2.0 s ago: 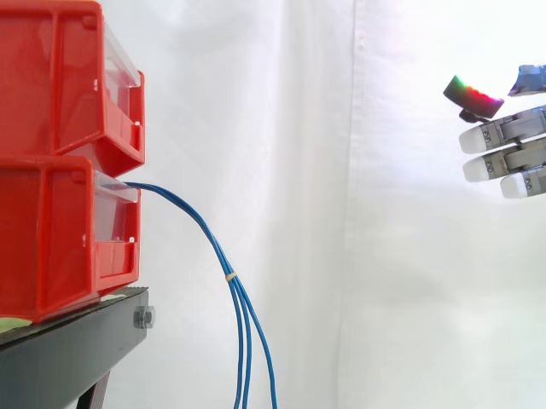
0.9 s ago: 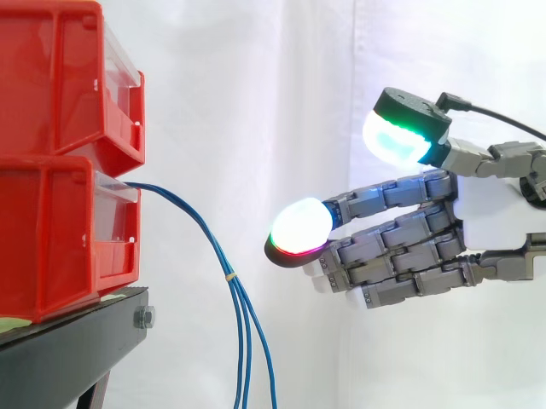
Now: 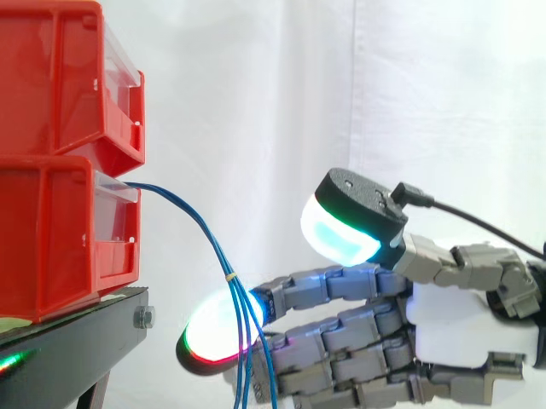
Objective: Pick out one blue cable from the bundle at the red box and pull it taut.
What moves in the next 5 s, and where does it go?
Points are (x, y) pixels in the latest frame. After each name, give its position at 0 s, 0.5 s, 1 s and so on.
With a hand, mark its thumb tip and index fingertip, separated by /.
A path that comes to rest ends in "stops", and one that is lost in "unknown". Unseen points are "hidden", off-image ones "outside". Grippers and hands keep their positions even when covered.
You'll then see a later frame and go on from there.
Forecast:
blue cable: (231, 272) (231, 272) (232, 272) (239, 263) (258, 252) (268, 244) (273, 241) (271, 244) (285, 237) (320, 204) (337, 176)
blue cable: (229, 273) (229, 273) (229, 273) (236, 264) (254, 251) (265, 243) (270, 241) (268, 244) (283, 237) (317, 204) (335, 176)
blue cable: (226, 273) (226, 273) (227, 273) (232, 263) (251, 250) (262, 242) (267, 239) (266, 242) (279, 234) (309, 200) (324, 170)
small yellow band: (230, 276) (230, 276) (231, 276) (239, 269) (264, 266) (282, 267) (290, 268) (288, 270) (303, 260) (331, 216) (337, 177)
robot hand with glowing fingertips: (328, 237)/(215, 332) (312, 219)/(199, 305) (304, 227)/(195, 297) (297, 218)/(198, 278) (291, 225)/(222, 266) (292, 229)/(240, 264) (295, 235)/(250, 265) (290, 235)/(248, 267) (301, 225)/(263, 259) (325, 185)/(290, 219) (334, 149)/(296, 182)

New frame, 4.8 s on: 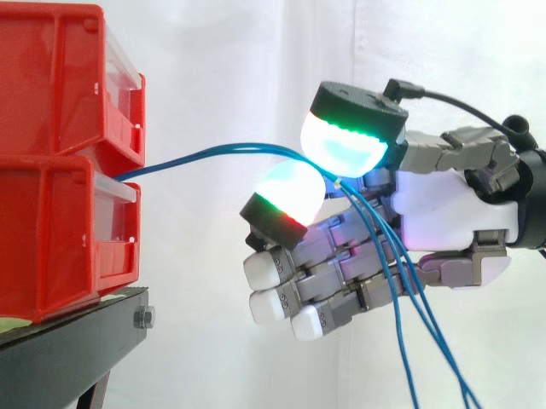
blue cable: (337, 179) (338, 170) (342, 169) (345, 168) (346, 166) (346, 164) (346, 164) (345, 164) (344, 164) (340, 161) (339, 157)
blue cable: (335, 180) (335, 170) (340, 169) (342, 168) (343, 166) (344, 164) (343, 164) (342, 164) (342, 164) (333, 176) (257, 231)
blue cable: (324, 173) (324, 164) (330, 164) (333, 164) (334, 161) (334, 159) (334, 160) (334, 160) (334, 160) (276, 211) (234, 242)
small yellow band: (338, 181) (336, 171) (341, 170) (345, 170) (348, 170) (351, 171) (353, 173) (355, 176) (356, 179) (360, 185) (362, 186)
robot hand with glowing fingertips: (332, 153)/(295, 186) (336, 143)/(296, 176) (332, 139)/(301, 176) (328, 137)/(305, 176) (331, 136)/(307, 174) (334, 136)/(309, 173) (334, 136)/(310, 173) (333, 137)/(310, 174) (336, 138)/(311, 173) (353, 145)/(314, 172) (360, 148)/(316, 169)

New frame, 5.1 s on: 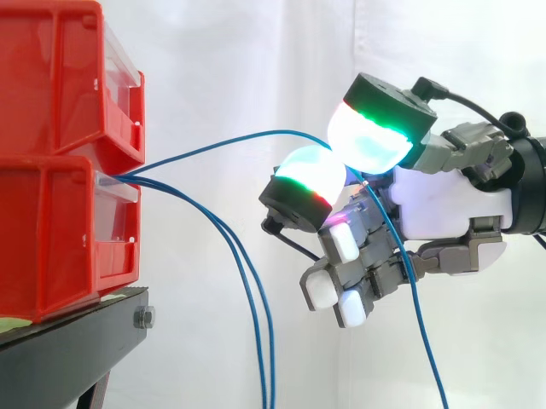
blue cable: (340, 156) (346, 168) (347, 168) (347, 167) (343, 167) (341, 167) (343, 168) (346, 167) (350, 159) (354, 151) (359, 146)
small yellow band: (362, 186) (367, 185) (370, 184) (371, 184) (371, 189) (372, 193) (373, 191) (373, 186) (372, 175) (371, 166) hidden
robot hand with glowing fingertips: (360, 148)/(317, 169) (339, 130)/(312, 176) (331, 140)/(313, 176) (335, 141)/(314, 176) (342, 145)/(315, 177) (346, 147)/(316, 178) (345, 146)/(317, 178) (344, 142)/(318, 175) (343, 133)/(319, 167) (344, 124)/(323, 158) (350, 121)/(330, 153)

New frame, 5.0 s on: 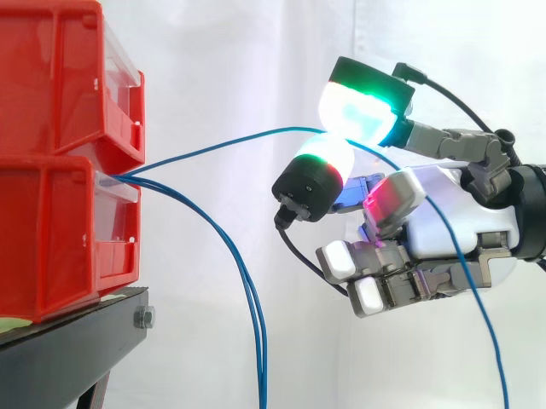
blue cable: (359, 146) (362, 153) (361, 181) (342, 192) (344, 195) (344, 202) (365, 184) (392, 160) (403, 138) (401, 131) (401, 129)
blue cable: (234, 246) (234, 246) (234, 246) (234, 246) (232, 245) (230, 245) (234, 231) (240, 213) stops
blue cable: (230, 248) (230, 248) (230, 248) (230, 248) (228, 247) (226, 246) (230, 234) (234, 218) (238, 210) stops
small yellow band: hidden hidden (390, 199) (390, 219) (394, 223) (405, 232) hidden hidden hidden hidden hidden
robot hand with glowing fingertips: (350, 121)/(330, 153) (351, 129)/(332, 160) (356, 158)/(336, 190) (358, 178)/(335, 211) (361, 182)/(338, 216) (372, 191)/(349, 226) (411, 172)/(387, 208) (457, 147)/(432, 183) (475, 123)/(449, 161) (469, 117)/(443, 155) (467, 115)/(441, 153)

